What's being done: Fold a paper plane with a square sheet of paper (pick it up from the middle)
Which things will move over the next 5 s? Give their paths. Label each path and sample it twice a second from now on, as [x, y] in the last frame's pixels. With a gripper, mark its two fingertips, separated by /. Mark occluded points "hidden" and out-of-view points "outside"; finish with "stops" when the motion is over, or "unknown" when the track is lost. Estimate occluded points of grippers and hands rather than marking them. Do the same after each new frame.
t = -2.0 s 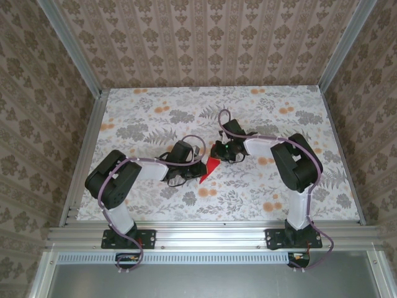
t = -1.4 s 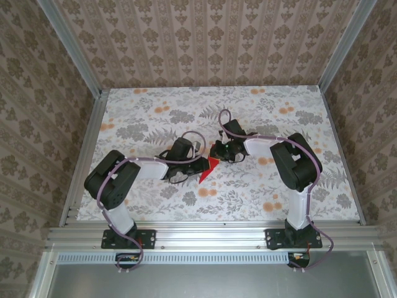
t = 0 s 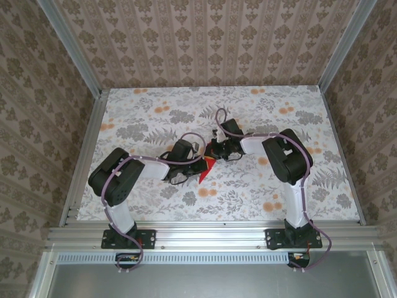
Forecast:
robot's left gripper: [209, 166]/[209, 166] [209, 166]/[209, 166] [209, 168]/[209, 168] [209, 168]/[209, 168] [209, 168]/[210, 167] [209, 158]/[210, 157] [206, 169]/[207, 169] [206, 179]/[207, 179] [201, 185]/[203, 184] [203, 156]/[213, 158] [209, 155]/[219, 160]
robot's right gripper: [204, 154]/[204, 155] [205, 143]/[206, 144] [209, 131]/[210, 131] [205, 145]/[206, 145] [205, 153]/[205, 153] [204, 152]/[204, 153] [204, 152]/[205, 152] [204, 152]/[205, 152] [204, 146]/[208, 149] [233, 133]/[245, 142] [246, 140]/[260, 151]

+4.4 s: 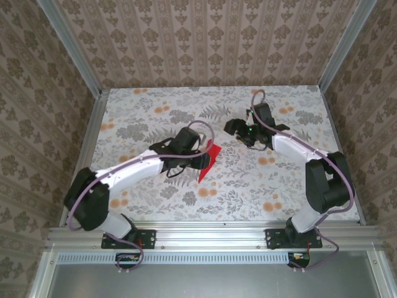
red folded paper: [210, 159] [210, 158] [208, 157] [207, 155] [208, 156] [204, 156] [199, 157] [196, 158] [193, 160] stops
robot's left gripper: [201, 157]/[210, 159] [209, 155]/[219, 159] [209, 156]/[211, 156] [206, 152]/[206, 152] [207, 155]/[207, 155] [199, 158]/[199, 158] [197, 150]/[197, 150] [190, 157]/[190, 157] [188, 160]/[188, 160] stops
robot's right gripper: [226, 129]/[237, 137] [246, 140]/[259, 151] [247, 141]/[260, 151] [236, 151]/[248, 157] [221, 163]/[232, 165] [211, 165]/[219, 165] [206, 162]/[214, 163] [202, 159]/[210, 160] [191, 161]/[200, 158] [189, 166]/[199, 163] [190, 169]/[200, 166]

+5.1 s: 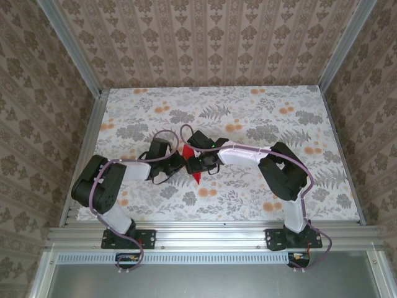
red folded paper: [192, 160] [191, 159] [192, 158] [192, 159] [192, 160] [193, 160] [196, 158] [208, 146] [210, 144] stops
robot's left gripper: [188, 161]/[188, 161] [186, 159]/[186, 159] [187, 159]/[187, 159] [187, 160]/[187, 160] [187, 160]/[187, 160] [188, 161]/[188, 161] [186, 161]/[189, 158] [174, 161]/[181, 153] stops
robot's right gripper: [190, 169]/[199, 167] [191, 171]/[201, 168] [196, 168]/[200, 167] [195, 163]/[198, 163] [194, 165]/[198, 164] [195, 166]/[197, 165] [200, 164]/[200, 164] [216, 148]/[217, 147] [212, 151]/[217, 149] stops

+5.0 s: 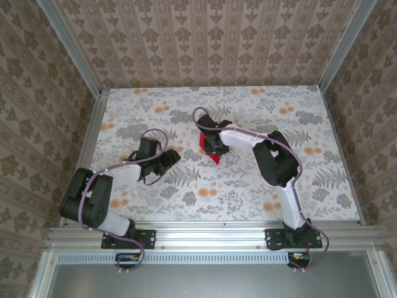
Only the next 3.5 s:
robot's left gripper: [172, 163]/[180, 156] [166, 158]/[176, 150] [131, 137]/[149, 126] [105, 149]/[126, 139] [108, 150]/[129, 144] [117, 139]/[138, 137] [124, 139]/[145, 138] [123, 138]/[144, 138]
robot's right gripper: [211, 151]/[219, 150] [207, 134]/[224, 133] [249, 112]/[274, 113] [284, 133]/[308, 140] [276, 139]/[299, 142] [272, 135]/[294, 137] stops

